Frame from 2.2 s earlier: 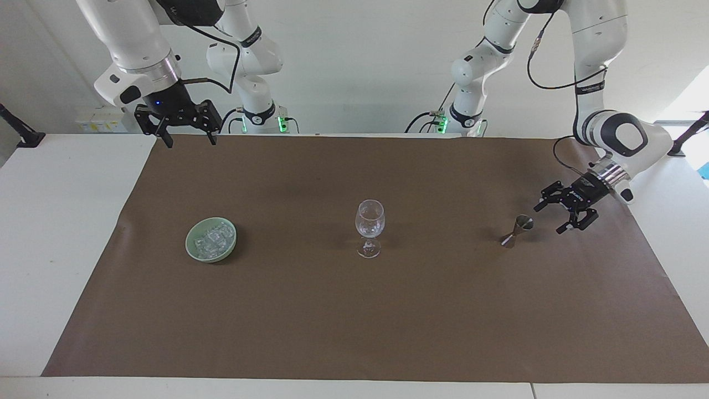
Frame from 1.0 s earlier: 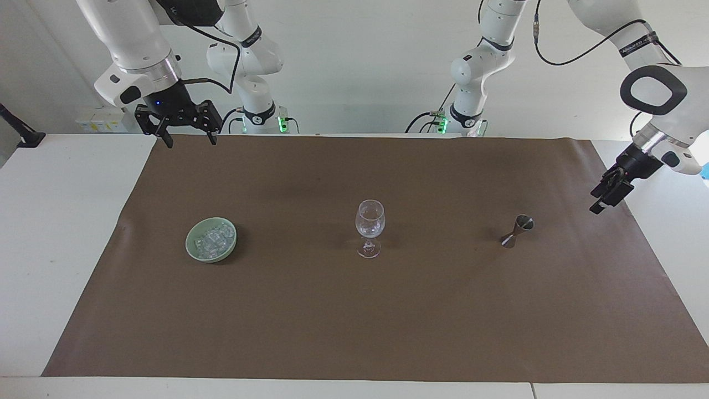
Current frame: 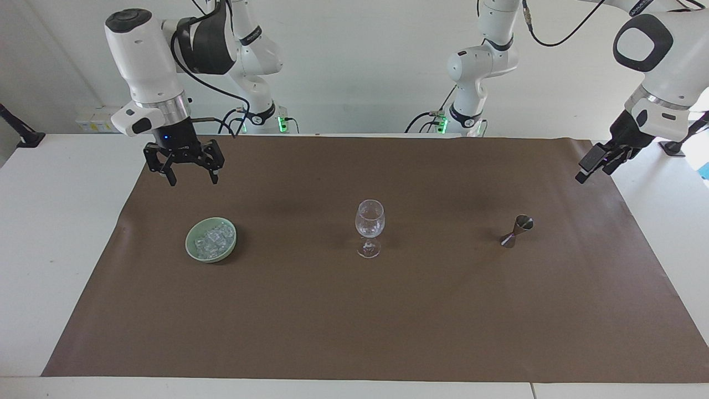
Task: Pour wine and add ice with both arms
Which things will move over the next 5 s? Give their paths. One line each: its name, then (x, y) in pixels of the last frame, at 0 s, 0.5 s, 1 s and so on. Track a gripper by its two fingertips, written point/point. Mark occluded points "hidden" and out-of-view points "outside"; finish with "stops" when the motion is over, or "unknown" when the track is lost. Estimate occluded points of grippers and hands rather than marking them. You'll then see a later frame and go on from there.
robot's left gripper: (582, 180)/(607, 171) (574, 162)/(608, 158) (551, 144)/(587, 142) (547, 142)/(584, 141) (546, 141)/(583, 141) (541, 141)/(579, 141) (541, 140)/(578, 140) (538, 140)/(575, 141) (533, 139)/(570, 140) stops
robot's right gripper: (176, 185)/(215, 183) (182, 218)/(216, 218) (193, 239)/(223, 239) (208, 239)/(212, 239) (205, 231)/(207, 231) (202, 233)/(221, 233) (207, 234)/(218, 234) (208, 221)/(220, 221) (204, 232)/(215, 233) (209, 235)/(220, 235) (208, 235)/(220, 235)

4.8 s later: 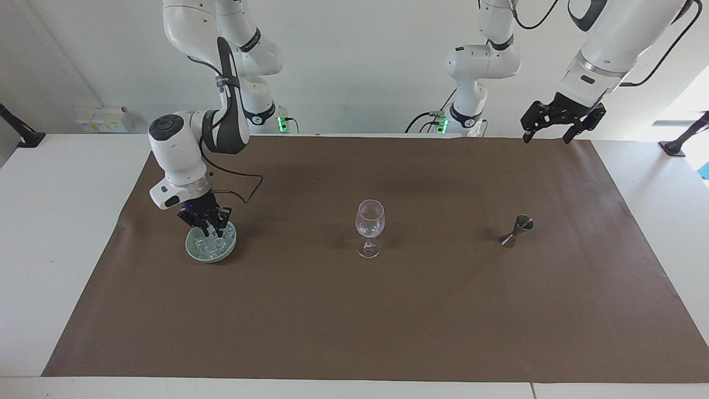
clear ice cube: (213, 232) (213, 232) (213, 232) (212, 231) (215, 225) (246, 210) (315, 202) (358, 203) (373, 206) (369, 227) (369, 227)
robot's left gripper: (528, 140)/(565, 140) (529, 140)/(566, 139) (530, 140)/(567, 139) (530, 139)/(567, 139) (532, 141)/(569, 140) (541, 141)/(580, 143) stops
robot's right gripper: (209, 235)/(220, 235) (208, 235)/(220, 235) (208, 234)/(221, 235) (207, 234)/(221, 234) (206, 231)/(217, 232) (239, 214)/(251, 214) (315, 206)/(328, 205) (353, 209)/(365, 208) (370, 207)/(383, 207) (360, 206)/(389, 205) (296, 189)/(330, 192)

